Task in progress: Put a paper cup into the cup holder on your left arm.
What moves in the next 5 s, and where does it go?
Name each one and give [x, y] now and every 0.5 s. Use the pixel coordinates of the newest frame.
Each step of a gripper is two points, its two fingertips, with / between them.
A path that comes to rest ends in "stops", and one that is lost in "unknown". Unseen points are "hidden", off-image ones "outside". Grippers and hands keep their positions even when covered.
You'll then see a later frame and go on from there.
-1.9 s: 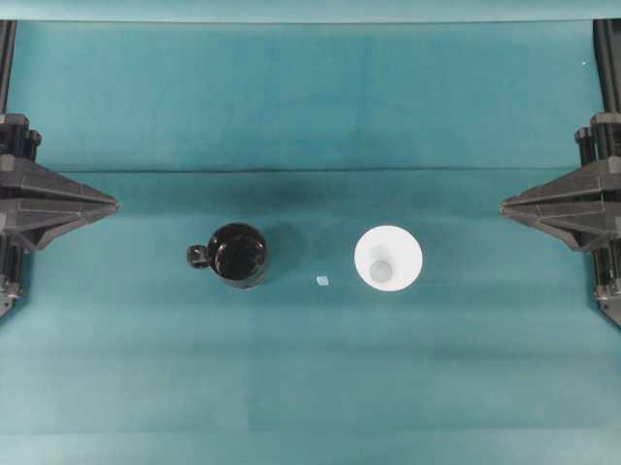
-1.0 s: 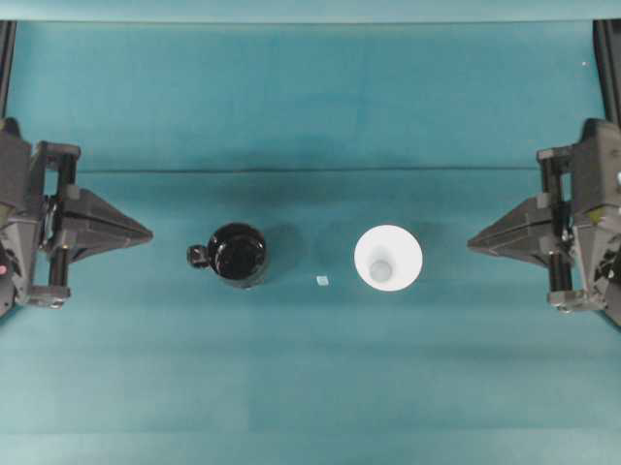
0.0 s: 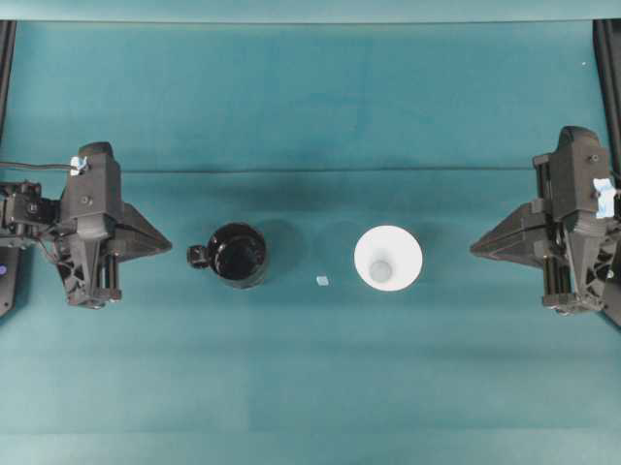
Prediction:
black cup holder with handle: [236, 255] [236, 255] [236, 255] [236, 255] [236, 254] [236, 253] [236, 253] [237, 254] [265, 249] [299, 248] [308, 257]
left gripper: [172, 244]/[172, 248] [172, 246]/[172, 250] [170, 229]/[174, 270] [189, 229]/[193, 275] [195, 237]/[198, 272] [200, 246]/[203, 269] [206, 254]/[208, 266] [207, 256]/[210, 266] [233, 248]/[235, 260] [267, 246]/[269, 258] [276, 253]/[278, 266]

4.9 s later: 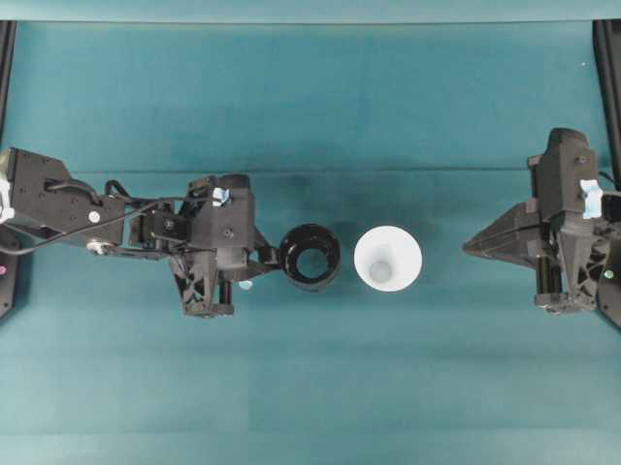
left gripper: [276, 253]/[278, 265] [279, 255]/[281, 267] [282, 253]/[283, 265] [284, 248]/[285, 259] [284, 244]/[285, 256] [283, 234]/[283, 274] [279, 233]/[279, 279] [256, 227]/[257, 273] [242, 224]/[243, 272] stops
right gripper: [463, 245]/[463, 250] [463, 245]/[463, 250] [463, 245]/[463, 250] [463, 246]/[463, 251] [464, 246]/[464, 251] [463, 246]/[463, 251] [462, 249]/[462, 254] [442, 222]/[441, 230] [415, 206]/[407, 239] [397, 208]/[386, 250] [391, 216]/[380, 257]

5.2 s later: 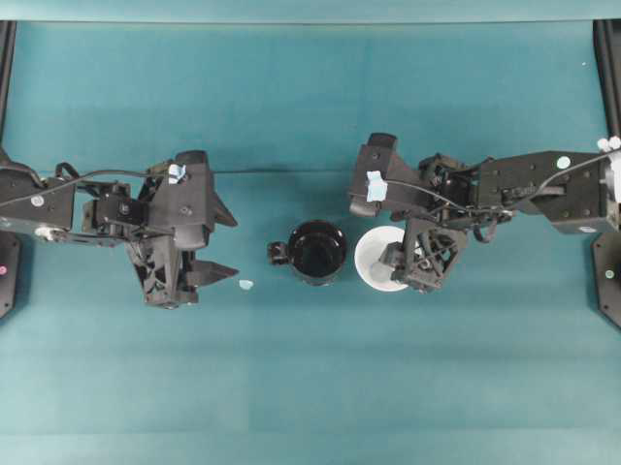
white paper cup: [388, 258] [393, 261] [398, 264] [371, 242] [337, 235] [317, 238] [317, 242] [317, 243] stops
left gripper: [238, 225]/[240, 271] [238, 227]/[240, 275] [239, 230]/[240, 278] [239, 231]/[240, 279] [239, 232]/[240, 280] [246, 233]/[248, 281] [248, 233]/[249, 281] stops
right gripper: [390, 218]/[379, 260] [393, 227]/[387, 251] [397, 235]/[394, 243] [371, 214]/[368, 221] [336, 207]/[333, 214] [317, 211]/[314, 218] [317, 215]/[314, 222] [317, 217]/[314, 224] [318, 215]/[314, 225] [324, 207]/[313, 230] [330, 199]/[313, 234]

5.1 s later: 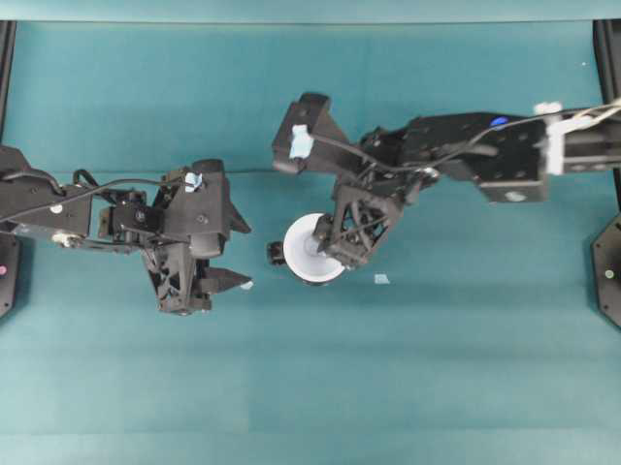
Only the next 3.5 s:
right gripper: [331, 198]/[312, 235] [352, 194]/[337, 237] [363, 198]/[349, 242] [369, 206]/[359, 251] [368, 208]/[360, 255] stops

